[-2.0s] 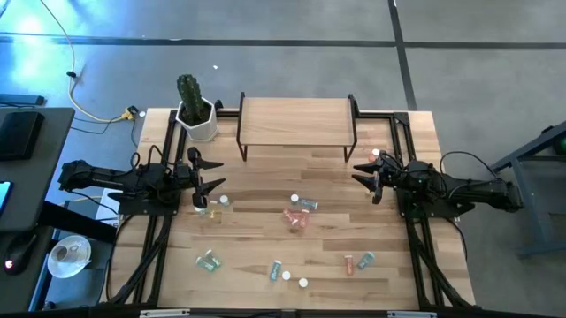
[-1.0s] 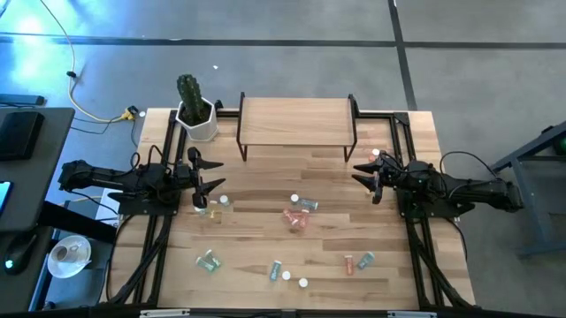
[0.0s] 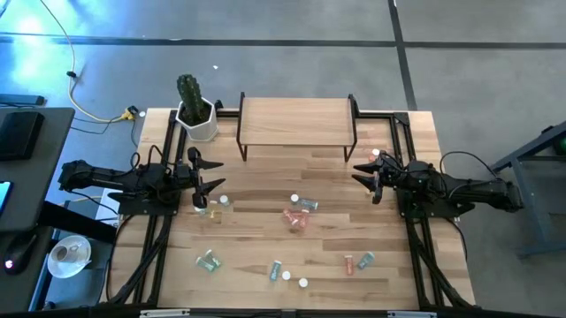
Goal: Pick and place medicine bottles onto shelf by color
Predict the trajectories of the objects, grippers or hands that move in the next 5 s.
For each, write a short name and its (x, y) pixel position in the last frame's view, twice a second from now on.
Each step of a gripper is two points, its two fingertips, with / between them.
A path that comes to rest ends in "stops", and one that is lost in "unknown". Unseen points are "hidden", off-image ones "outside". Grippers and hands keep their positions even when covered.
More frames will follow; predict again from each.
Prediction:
robot's left gripper: (224, 166)/(226, 180) (223, 160)/(226, 174) (217, 155)/(220, 168) (221, 153)/(224, 167) (229, 178)/(230, 190) (227, 184)/(229, 197) (226, 189)/(229, 201) (225, 193)/(228, 205) stops

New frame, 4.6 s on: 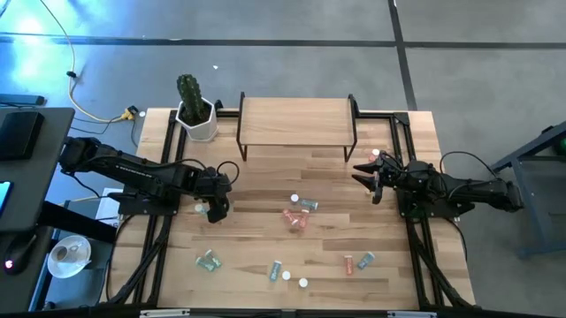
green medicine bottle with white cap: hidden hidden (248, 164) (231, 86) (246, 81) hidden hidden hidden hidden hidden hidden
robot's left gripper: (225, 197)/(226, 202) (231, 195)/(231, 201) (249, 156)/(250, 164) (231, 77)/(236, 84) (246, 76)/(250, 82) (256, 92)/(259, 98) (253, 98)/(256, 103) (251, 100)/(255, 105) (251, 99)/(256, 105) (251, 93)/(257, 101) (253, 91)/(258, 99)

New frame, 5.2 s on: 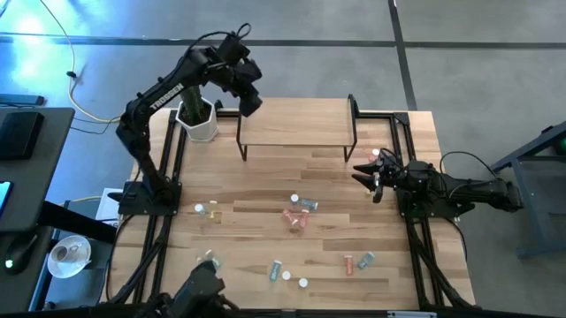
purple medicine bottle with white cap: (294, 201) (294, 201) (294, 201) (294, 201) (294, 201) (294, 201) (294, 201) (294, 201) (296, 196) (301, 176) (307, 155)
robot's left gripper: (258, 96)/(261, 104) (257, 120)/(260, 128) (263, 144)/(265, 152) (270, 149)/(270, 158) (267, 158)/(267, 167) (264, 172)/(264, 181) stops
robot's right gripper: (351, 175)/(352, 168) (351, 175)/(352, 168) (352, 171)/(354, 164) (357, 162)/(359, 152) (333, 169)/(336, 158) (312, 190)/(313, 178) (296, 200)/(295, 187) (292, 205)/(292, 193) (292, 205)/(291, 195) (292, 204)/(291, 199) (295, 179)/(295, 173)

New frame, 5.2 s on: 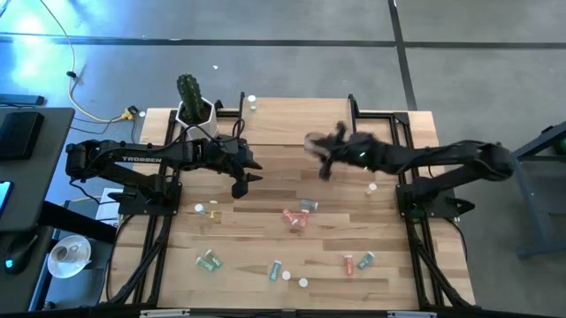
purple medicine bottle with white cap: (310, 147) (350, 93) (345, 95) (340, 103) stops
robot's left gripper: (262, 169)/(262, 178) (262, 169)/(262, 178) (262, 169)/(262, 178) (262, 169)/(262, 178) (262, 169)/(262, 178) (262, 169)/(262, 178) (262, 169)/(262, 178) (262, 168)/(262, 178) (274, 174)/(272, 188) (286, 192)/(282, 205) (289, 199)/(284, 211)
robot's right gripper: (307, 145)/(310, 140) (346, 89)/(351, 86) (341, 94)/(345, 91) (337, 105)/(341, 102) (336, 104)/(340, 101) (335, 109)/(341, 104) (335, 108)/(342, 103) (341, 99)/(348, 93) (348, 96)/(355, 90) (350, 102)/(356, 95) (351, 105)/(357, 99)

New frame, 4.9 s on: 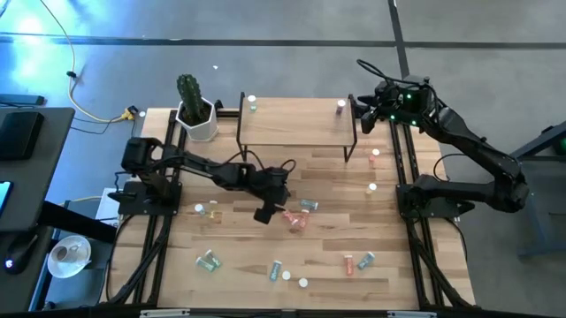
pink medicine bottle with white cap: (290, 216) (290, 216) (290, 216) (290, 216) (288, 215) (289, 215) (291, 215) (297, 199) (304, 180) (306, 172) (308, 166)
robot's left gripper: (290, 198)/(285, 210) (290, 205)/(284, 217) (289, 210)/(284, 220) (288, 213)/(285, 217) (284, 212)/(282, 216) (286, 207)/(284, 212) (288, 210)/(285, 215) (294, 197)/(292, 202) (302, 178)/(302, 184) (303, 172)/(303, 178) (303, 165)/(304, 171)
robot's right gripper: (351, 105)/(357, 99) (351, 106)/(357, 100) (352, 109)/(358, 103) (348, 115)/(353, 109) (343, 122)/(348, 115) (337, 140)/(340, 132) (330, 160)/(331, 150) (313, 181)/(312, 171) (308, 182)/(307, 170) (306, 176)/(306, 164) (309, 171)/(310, 159)

